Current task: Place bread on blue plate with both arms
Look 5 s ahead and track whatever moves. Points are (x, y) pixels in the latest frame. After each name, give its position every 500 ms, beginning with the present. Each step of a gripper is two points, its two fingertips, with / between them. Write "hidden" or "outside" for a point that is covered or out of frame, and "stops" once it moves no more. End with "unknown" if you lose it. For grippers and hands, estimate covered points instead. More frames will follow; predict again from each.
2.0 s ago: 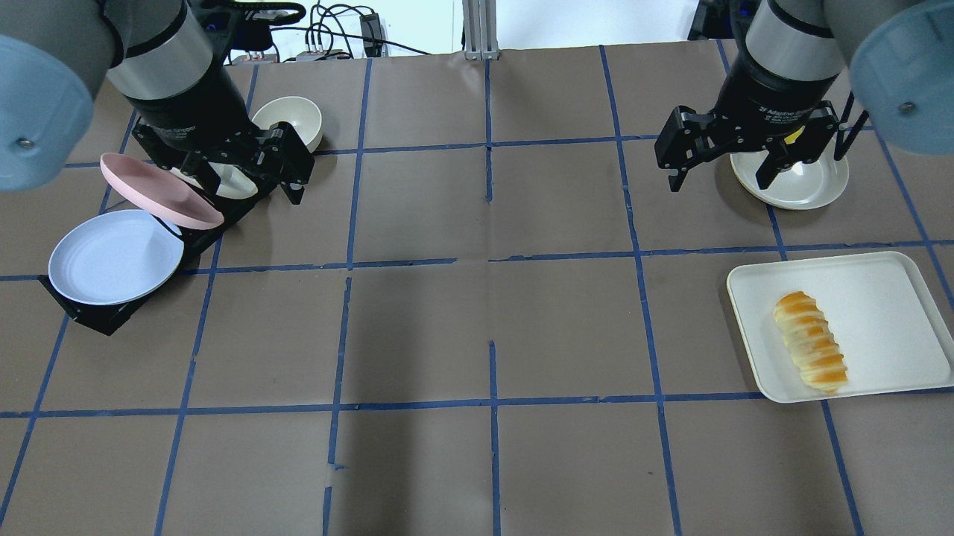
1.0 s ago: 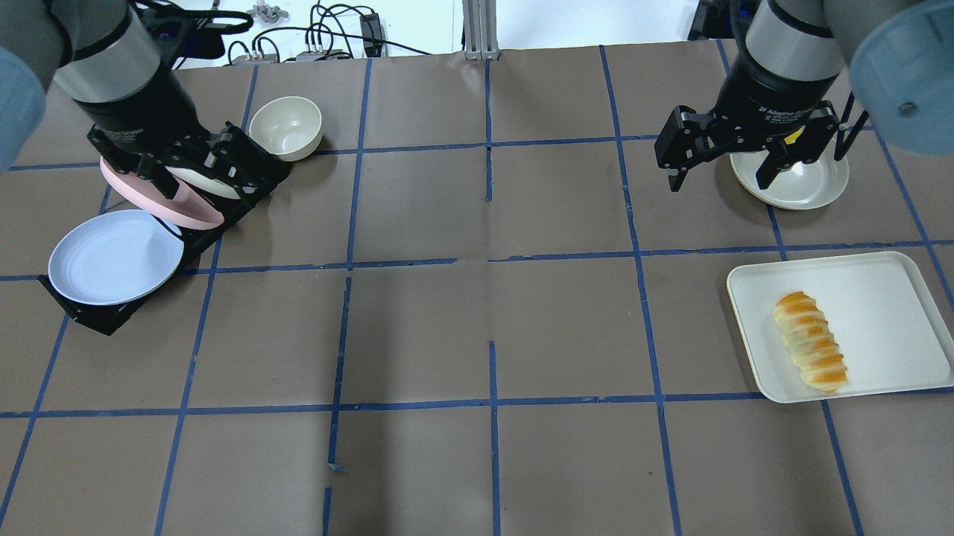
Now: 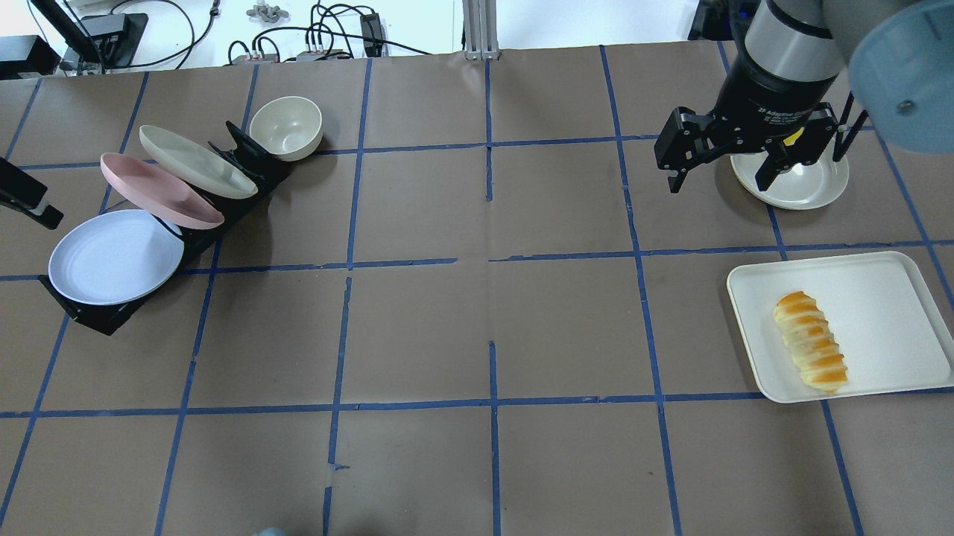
blue plate: (115, 256) (115, 256) (115, 256) (115, 256) (115, 256) (115, 257) (111, 258) (102, 259) (98, 260) (130, 270) (171, 277)
golden bread loaf: (809, 339) (809, 339) (809, 339) (809, 339) (809, 339) (808, 341) (820, 337) (848, 324) (871, 307) (852, 262) (826, 221)
robot's left gripper: outside/(55, 223) outside/(23, 235) outside/(35, 219) (37, 217)/(68, 214) (67, 231)/(95, 227) (77, 240)/(101, 236) (89, 241)/(93, 241) (78, 236)/(81, 236) (57, 237)/(60, 236) (51, 250)/(54, 250) (130, 252)/(133, 251)
robot's right gripper: (675, 187)/(755, 186) (693, 203)/(758, 190) (765, 285)/(816, 266) (785, 321)/(835, 307) (791, 333)/(839, 323) (784, 349)/(828, 342) (796, 349)/(815, 345) (822, 335)/(831, 334) (873, 313)/(882, 311) (930, 249)/(940, 247) (807, 230)/(818, 229)

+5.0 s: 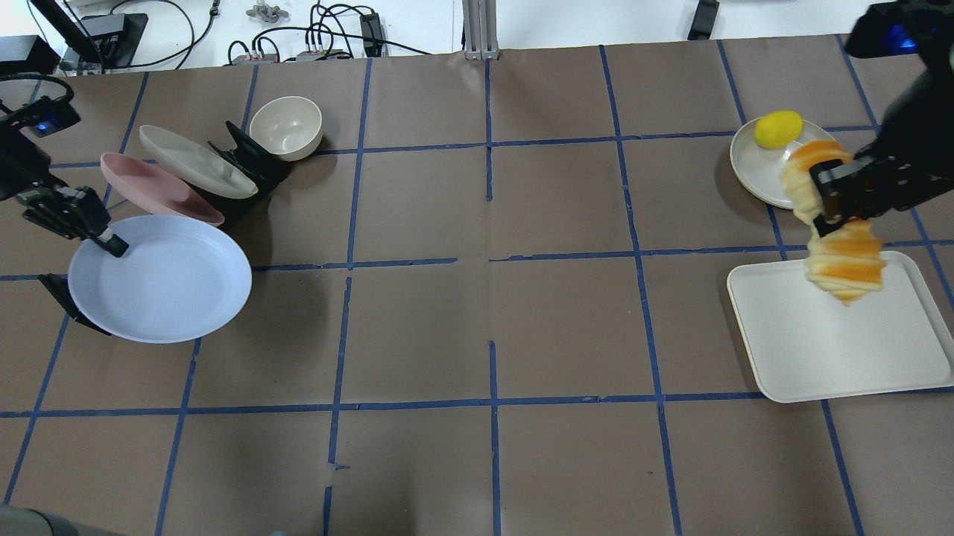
blue plate: (160, 278) (291, 261) (400, 249) (455, 250) (479, 251) (499, 253) stops
golden bread loaf: (835, 220) (726, 224) (667, 231) (648, 239) (623, 246) (580, 245) (544, 238) (508, 243) (503, 248) (510, 249) (513, 249)
robot's left gripper: (119, 253)/(123, 253) (247, 237)/(251, 236) (358, 228)/(362, 227) (413, 231)/(417, 230) (432, 231)/(436, 231) (435, 225)/(448, 222) (363, 202)/(407, 190) (239, 192)/(302, 187) (196, 166)/(271, 168) (224, 186)/(300, 189) (216, 192)/(293, 195)
robot's right gripper: (823, 230)/(834, 229) (689, 230)/(699, 229) (656, 239)/(665, 237) (644, 244)/(653, 243) (616, 253)/(624, 251) (576, 250)/(583, 249) (542, 241)/(549, 241) (507, 243)/(513, 242) (498, 250)/(506, 250) (481, 252)/(524, 248) (482, 242)/(534, 237)

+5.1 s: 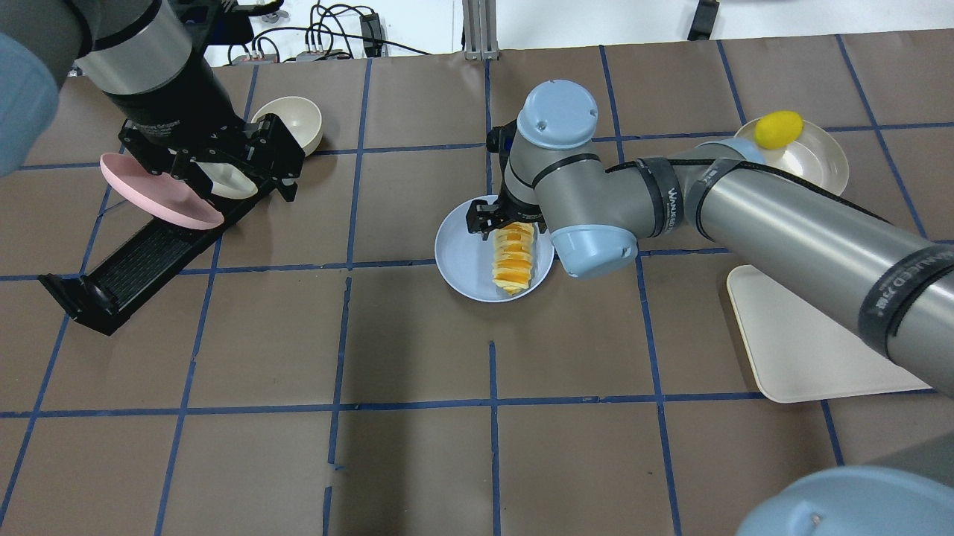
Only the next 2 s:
robot's left gripper: (213, 192)/(290, 194) (198, 190)/(276, 189) (195, 185)/(274, 182) stops
robot's right gripper: (486, 233)/(539, 228) (541, 165)/(600, 158) (617, 123)/(687, 120) (648, 168)/(732, 166) (659, 197)/(747, 194)

